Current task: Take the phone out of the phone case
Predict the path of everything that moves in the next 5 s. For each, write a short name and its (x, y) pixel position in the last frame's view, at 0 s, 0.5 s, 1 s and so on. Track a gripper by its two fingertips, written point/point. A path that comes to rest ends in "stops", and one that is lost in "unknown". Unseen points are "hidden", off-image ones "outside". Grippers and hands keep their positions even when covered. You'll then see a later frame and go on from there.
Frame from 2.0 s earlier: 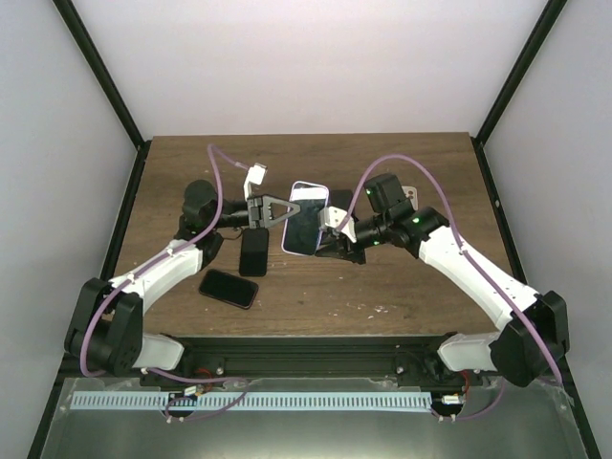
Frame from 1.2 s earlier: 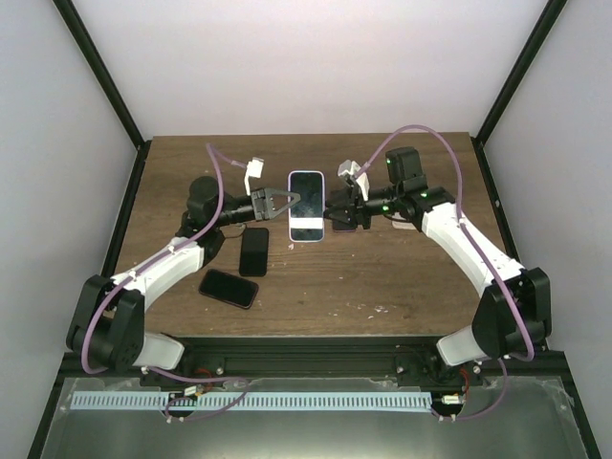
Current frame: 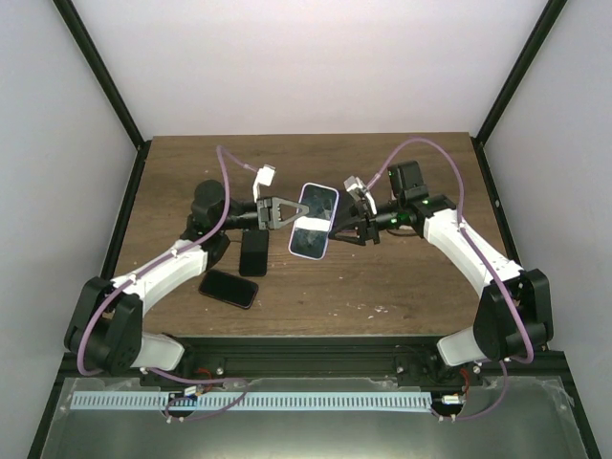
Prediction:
lavender phone case: (314, 221) (313, 222) (310, 221) (309, 220) (309, 218) (308, 216) (307, 209) (306, 202) (310, 196) (315, 192) (319, 206)
blue phone: (314, 221) (313, 222) (310, 221) (309, 220) (309, 218) (308, 216) (307, 209) (306, 202) (310, 196) (315, 192) (319, 206)
robot's left gripper: (310, 209)/(310, 210) (308, 210)/(308, 211) (306, 209)/(306, 209) (305, 209)/(305, 209) (304, 207)/(304, 207) (305, 205)/(305, 205) (305, 200)/(305, 200) (304, 192)/(304, 192) (306, 188)/(307, 188) (310, 183)/(310, 184) (311, 204)/(323, 204)
robot's right gripper: (328, 237)/(327, 227) (329, 247)/(325, 237) (327, 242)/(324, 234) (323, 243)/(321, 234) (323, 239)/(321, 230) (323, 239)/(321, 229) (321, 231)/(320, 223) (316, 223)/(318, 213) (319, 212)/(320, 204) (323, 205)/(322, 203) (330, 219)/(330, 219)

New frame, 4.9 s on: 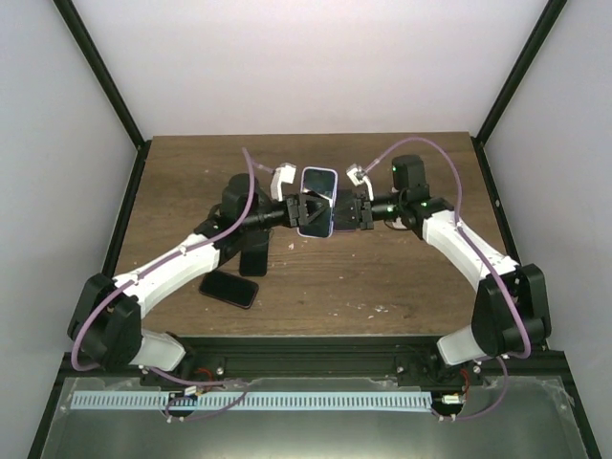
lavender phone case: (318, 203) (332, 229) (334, 239) (333, 241) (333, 241) (332, 240) (331, 240) (331, 238) (334, 235) (348, 220) (377, 201)
blue phone: (318, 203) (331, 229) (333, 239) (332, 241) (332, 241) (331, 240) (331, 240) (330, 238) (332, 235) (321, 217) (314, 212)
robot's left gripper: (319, 202)/(328, 203) (298, 227)/(315, 233) (326, 254)/(339, 263) (329, 256)/(340, 264) (326, 255)/(340, 265) (322, 259)/(335, 268) (324, 257)/(334, 265) (327, 252)/(335, 259) (324, 251)/(326, 252) (311, 232)/(313, 232) (307, 228)/(309, 229)
robot's right gripper: (327, 215)/(327, 215) (341, 241)/(342, 241) (341, 250)/(342, 250) (340, 251)/(340, 251) (339, 250)/(339, 251) (338, 251)/(339, 251) (338, 250)/(339, 251) (339, 250)/(339, 250) (337, 246)/(337, 246) (348, 230)/(348, 230) (379, 211)/(379, 211)

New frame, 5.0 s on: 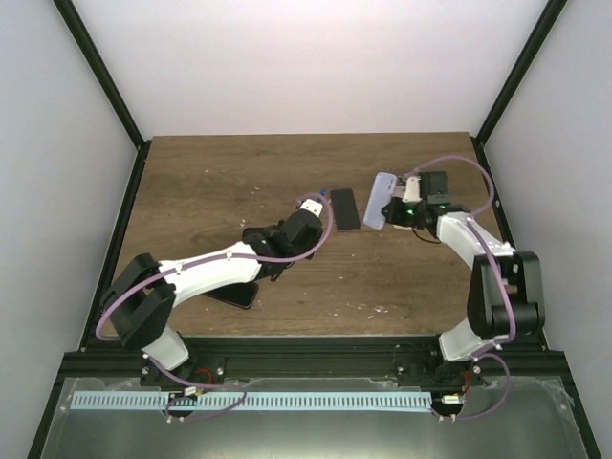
lavender phone case: (380, 200) (408, 188) (434, 198) (449, 199) (449, 201) (440, 208) (434, 214) stops
robot's left gripper: (306, 226)/(308, 227) (305, 213)/(306, 214) (301, 221)/(303, 222) (304, 225)/(307, 227) (304, 231)/(318, 239) (301, 227)/(318, 235) (296, 226)/(315, 235) (249, 228)/(281, 234) (237, 236)/(269, 240) (242, 240)/(270, 243) (242, 243)/(267, 247)
robot's right gripper: (385, 210)/(385, 210) (422, 199)/(422, 199) (444, 211)/(444, 211) (462, 209)/(463, 209) (459, 210)/(460, 210) (445, 213)/(447, 213) (435, 219)/(441, 223) (442, 219)/(458, 223) (410, 210)/(437, 200) (412, 199)/(437, 194) (412, 198)/(436, 194)

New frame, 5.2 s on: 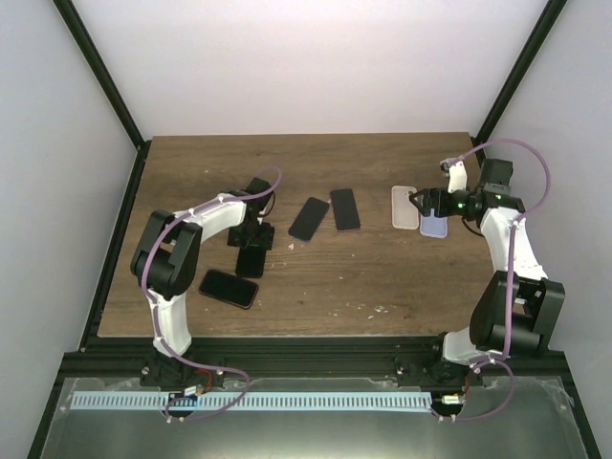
black phone case: (251, 253) (277, 225) (308, 207) (315, 200) (316, 198) (323, 199) (335, 203) (334, 205) stops
black phone: (251, 253) (277, 225) (308, 207) (315, 200) (316, 198) (323, 199) (335, 203) (334, 205) stops
robot's left gripper: (243, 244)/(267, 247) (267, 210)/(293, 211) (298, 197)/(323, 194) (299, 192)/(324, 186) (297, 191)/(323, 185) (277, 179)/(306, 177) (310, 191)/(319, 194) (321, 193)/(321, 194) (299, 190)/(311, 195) (328, 206)/(330, 208) (329, 205)/(329, 206)
robot's right gripper: (412, 197)/(435, 194) (398, 201)/(415, 197) (340, 221)/(350, 213) (326, 216)/(332, 212) (325, 215)/(326, 214) (347, 207)/(349, 206) (351, 220)/(352, 219) (351, 222)/(351, 221) (351, 223)/(351, 221) (351, 226)/(351, 225) (349, 228)/(349, 227)

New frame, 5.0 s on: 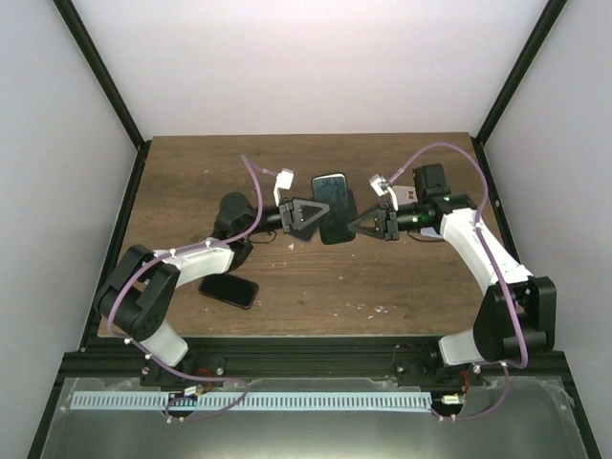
black phone case: (333, 208) (326, 208) (326, 213) (325, 215) (325, 216) (324, 216) (326, 210) (326, 201) (328, 192) (331, 185) (332, 181)
black phone: (333, 208) (326, 208) (326, 213) (325, 215) (325, 216) (324, 216) (326, 210) (326, 201) (328, 192) (331, 185) (332, 181)
robot's left gripper: (329, 205)/(329, 206) (322, 207)/(322, 207) (322, 208)/(322, 209) (322, 211)/(322, 211) (321, 214)/(320, 215) (322, 212)/(321, 212) (324, 207)/(323, 207) (326, 195)/(325, 195) (326, 189)/(325, 189) (329, 185)/(330, 186) (331, 182)/(331, 183)
robot's right gripper: (349, 228)/(349, 227) (351, 241)/(350, 227) (339, 248)/(338, 239) (338, 252)/(337, 247) (334, 256)/(334, 250) (333, 256)/(332, 248) (332, 248)/(332, 242) (332, 232)/(334, 224) (333, 227)/(335, 219) (338, 209)/(340, 204) (340, 197)/(341, 193)

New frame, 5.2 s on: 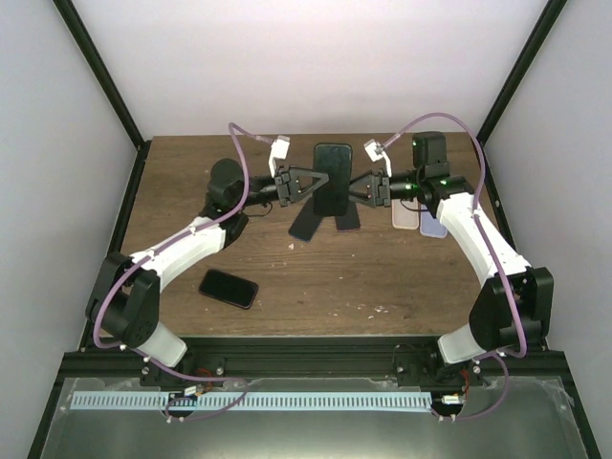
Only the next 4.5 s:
black phone case: (332, 180) (337, 196) (342, 213) (348, 229) (353, 239) (355, 241) (353, 239) (352, 237) (353, 236) (363, 226)
black phone: (332, 180) (337, 196) (342, 213) (348, 229) (353, 239) (355, 241) (352, 239) (350, 237) (350, 236) (334, 210)
robot's left gripper: (330, 180)/(330, 181) (345, 202)/(346, 204) (321, 216)/(336, 219) (337, 230)/(358, 242) (338, 243)/(359, 256) (345, 248)/(365, 261) (345, 249)/(360, 261) (349, 251)/(352, 254) (347, 248)/(348, 249) (328, 224)/(329, 225)
robot's right gripper: (340, 192)/(340, 189) (343, 199)/(343, 199) (352, 229)/(352, 229) (361, 239)/(361, 239) (361, 249)/(361, 249) (361, 250)/(361, 250) (360, 249)/(361, 250) (358, 245)/(358, 246) (359, 244)/(359, 244) (372, 233)/(372, 233)

